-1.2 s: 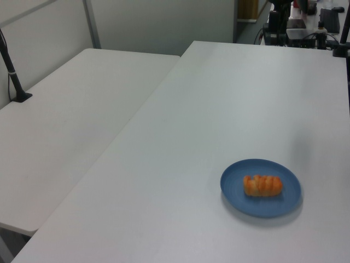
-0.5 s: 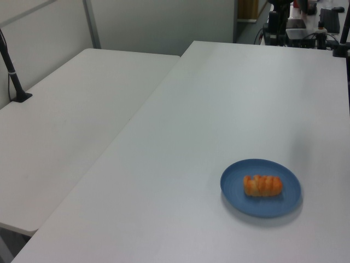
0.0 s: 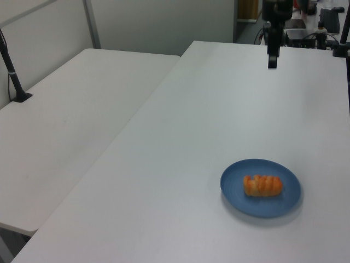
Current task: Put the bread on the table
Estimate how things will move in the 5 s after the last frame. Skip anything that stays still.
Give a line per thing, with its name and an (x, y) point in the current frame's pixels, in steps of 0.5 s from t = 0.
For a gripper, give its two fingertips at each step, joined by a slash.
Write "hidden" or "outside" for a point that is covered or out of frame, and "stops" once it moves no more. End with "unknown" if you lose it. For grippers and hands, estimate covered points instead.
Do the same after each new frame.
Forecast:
bread roll: (262, 186) (262, 186) (262, 186) (262, 186) (262, 186) (262, 184) (263, 171) (265, 141) (260, 101) (246, 71) (222, 75)
gripper: (275, 57)/(271, 67) (280, 101)/(279, 117) (273, 139)/(273, 158) (262, 165)/(263, 186) (262, 171)/(263, 191) (262, 179)/(262, 191) (261, 173)/(262, 180) (267, 139)/(268, 146) (260, 102)/(259, 107) (251, 65)/(250, 70) (223, 74)/(221, 78)

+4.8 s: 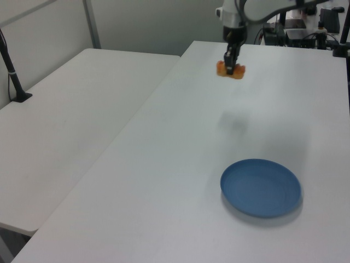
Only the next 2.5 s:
bread roll: (231, 70) (208, 83) (198, 98) (194, 106) stops
gripper: (233, 69)/(231, 73) (210, 82)/(207, 86) (196, 101)/(193, 106) (200, 99)/(192, 110) (199, 79)/(190, 90) (234, 54)/(226, 65)

